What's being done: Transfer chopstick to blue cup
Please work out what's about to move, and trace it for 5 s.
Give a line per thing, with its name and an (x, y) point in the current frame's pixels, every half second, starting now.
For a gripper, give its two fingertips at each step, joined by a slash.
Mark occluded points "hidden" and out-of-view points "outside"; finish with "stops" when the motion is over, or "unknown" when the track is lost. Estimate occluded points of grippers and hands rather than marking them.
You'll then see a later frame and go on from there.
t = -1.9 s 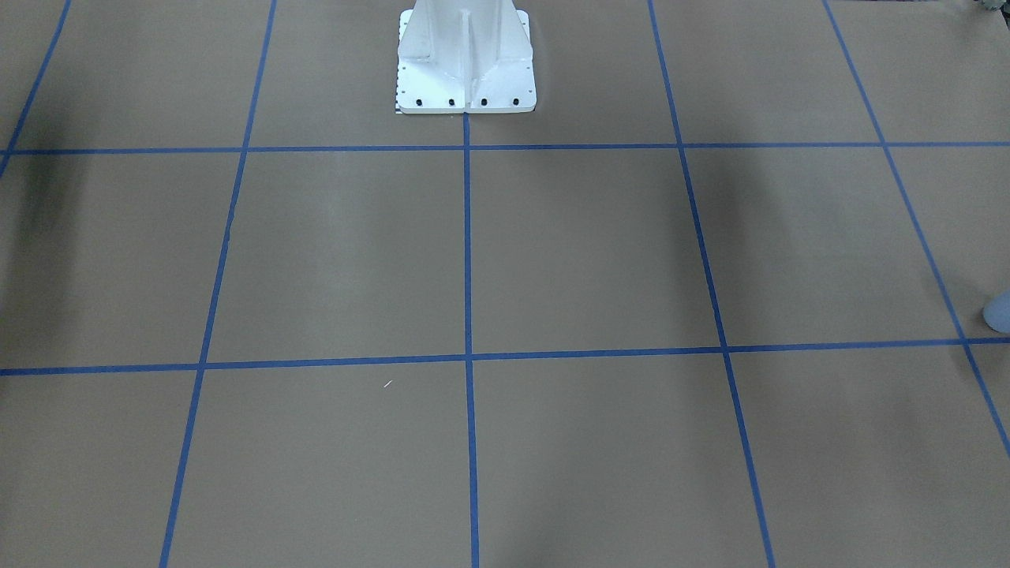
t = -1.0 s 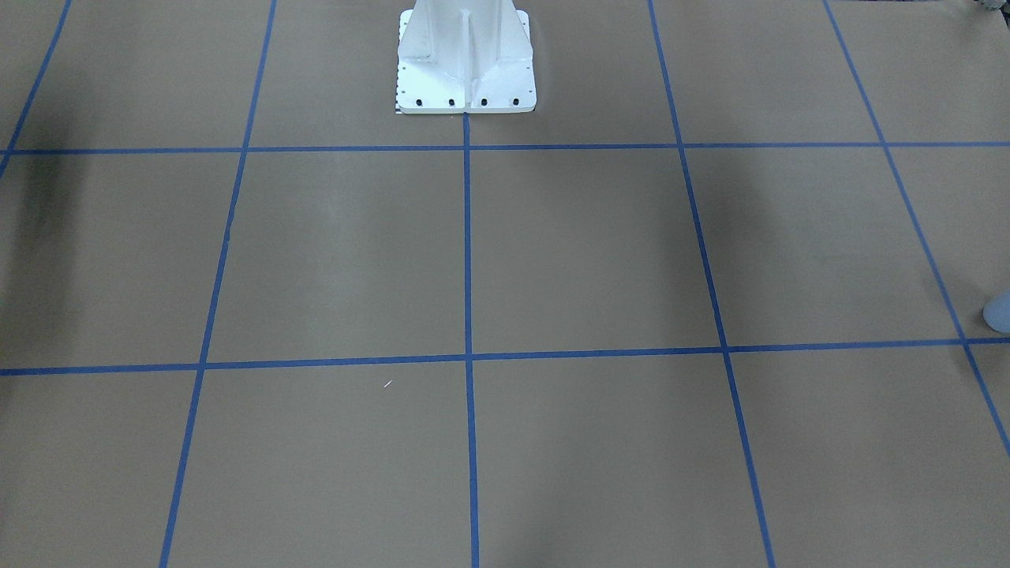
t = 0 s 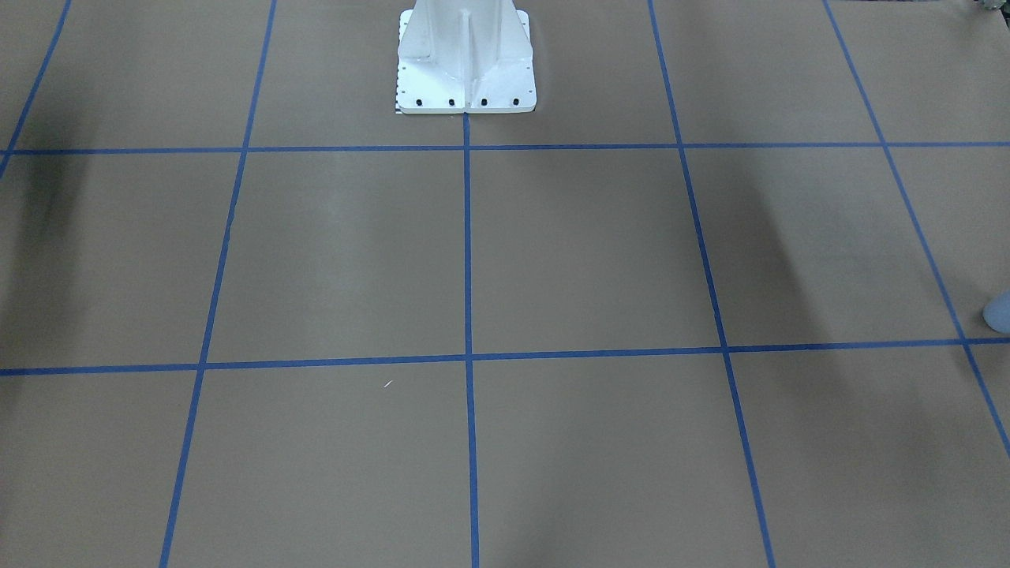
blue cup: (1004, 311) (1003, 310) (1001, 310) (1001, 309) (1001, 309) (994, 304) (920, 292) (786, 275) (653, 259) (561, 251) (483, 244)
robot's left gripper: outside outside outside outside/(999, 290) outside/(978, 291) (997, 296)/(992, 296) (988, 278)/(985, 278) (906, 272)/(902, 271) (646, 260)/(643, 260) (492, 255)/(489, 255) (445, 251)/(442, 252)

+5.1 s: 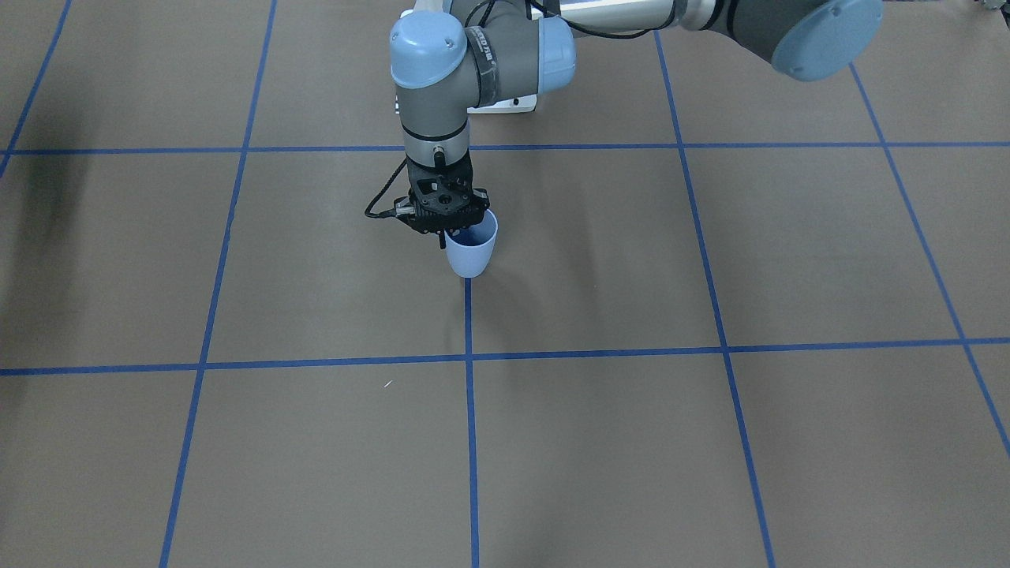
robot's left gripper: (444, 250)/(441, 250) (446, 242)/(435, 244) (467, 223)/(419, 225) (612, 244)/(543, 238) (951, 324)/(868, 306) outside outside stops

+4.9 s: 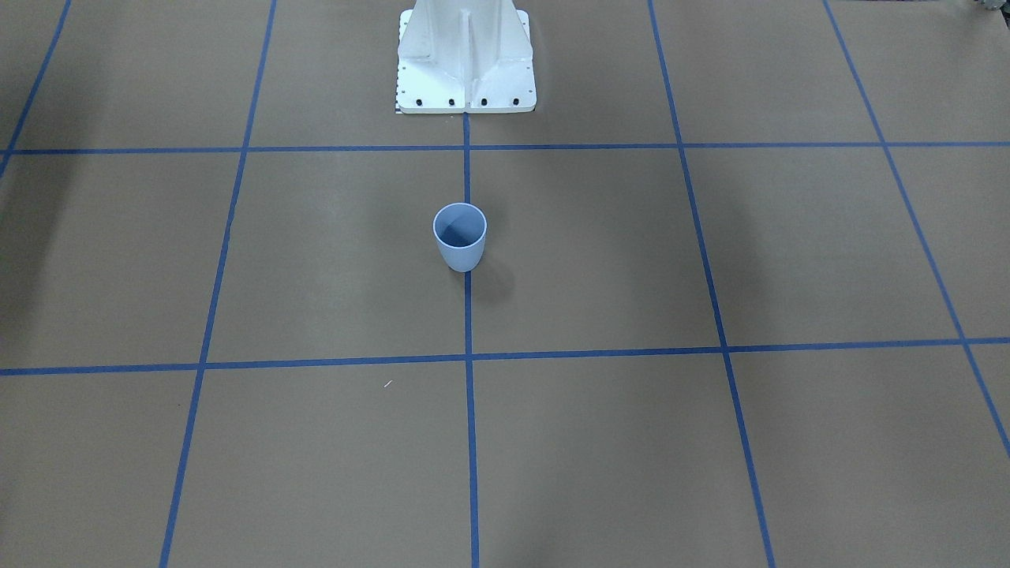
pink chopstick: hidden hidden hidden (50, 268) (220, 242) (385, 217) (404, 223) (423, 229) stops
robot's right gripper: outside outside outside outside (200, 265)/(194, 263) (347, 229)/(342, 226) (383, 224)/(378, 221) (396, 228)/(390, 224) (419, 229)/(389, 212) (387, 251)/(318, 226) (152, 339)/(65, 332)

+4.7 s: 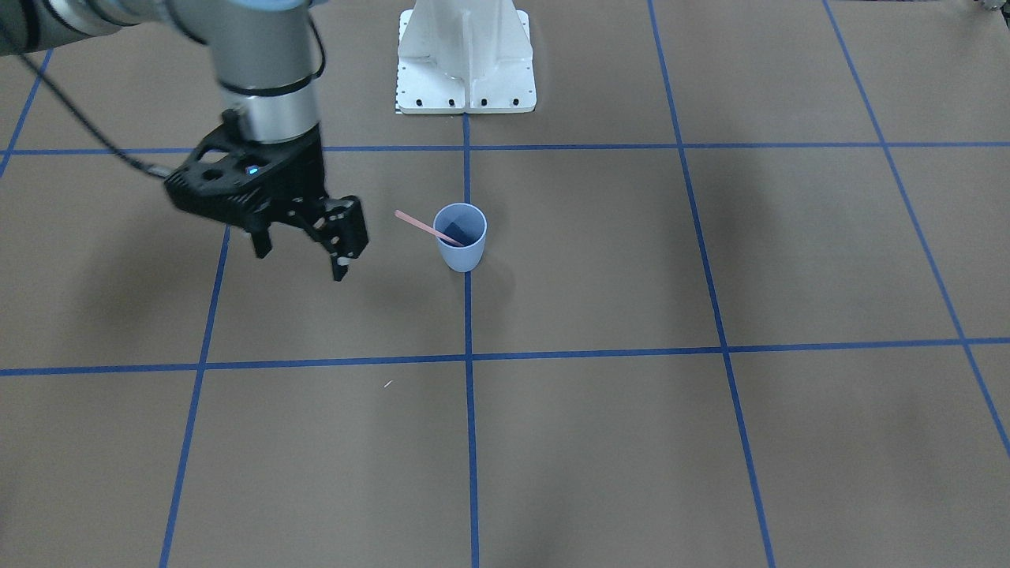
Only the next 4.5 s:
robot's right gripper: (331, 283)/(257, 263) (50, 349)/outside outside outside outside outside stops

